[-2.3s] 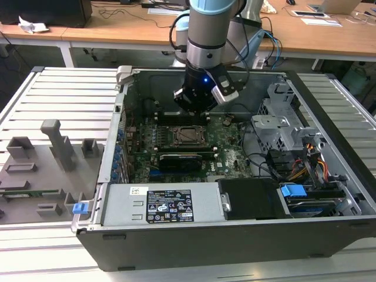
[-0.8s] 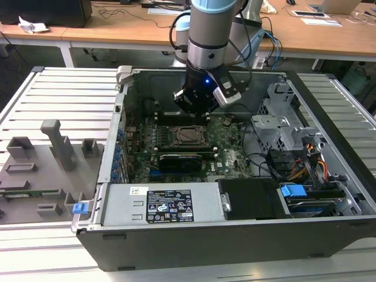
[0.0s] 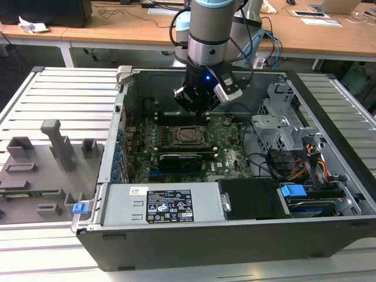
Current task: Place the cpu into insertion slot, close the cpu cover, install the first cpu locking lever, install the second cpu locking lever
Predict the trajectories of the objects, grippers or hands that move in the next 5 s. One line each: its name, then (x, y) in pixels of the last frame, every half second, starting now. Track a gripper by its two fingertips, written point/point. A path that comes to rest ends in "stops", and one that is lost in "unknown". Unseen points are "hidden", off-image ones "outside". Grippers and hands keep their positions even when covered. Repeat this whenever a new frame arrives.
gripper: (197, 122)/(197, 122) (198, 126)/(198, 126) (199, 131)/(198, 131) (199, 133)/(199, 133) (199, 134)/(199, 134) (199, 135)/(199, 135) (199, 136)/(199, 136) (199, 137)/(199, 137) (199, 137)/(199, 137) (199, 138)/(199, 138) (196, 139)/(196, 139)

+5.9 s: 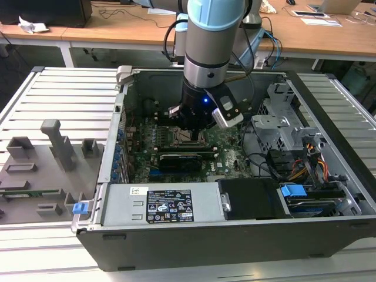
metal cpu locking lever: (197, 139) (197, 139) (197, 139) (196, 140) (194, 140) (193, 141) (192, 141) stops
gripper: (194, 139)/(194, 139) (194, 139)/(194, 139) (194, 139)/(194, 139) (192, 139)/(192, 139) (189, 140)/(189, 140) (186, 141)/(186, 141) (186, 142)/(186, 142) (186, 142)/(186, 142) (185, 142)/(185, 142) (184, 142)/(183, 142) (182, 143)/(182, 143)

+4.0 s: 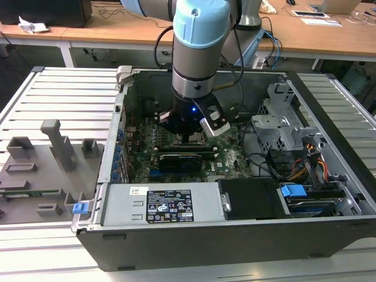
gripper: (185, 142)/(185, 142) (184, 142)/(183, 142) (182, 143)/(182, 143) (178, 142)/(178, 142) (176, 143)/(176, 143) (176, 145)/(176, 145) stops

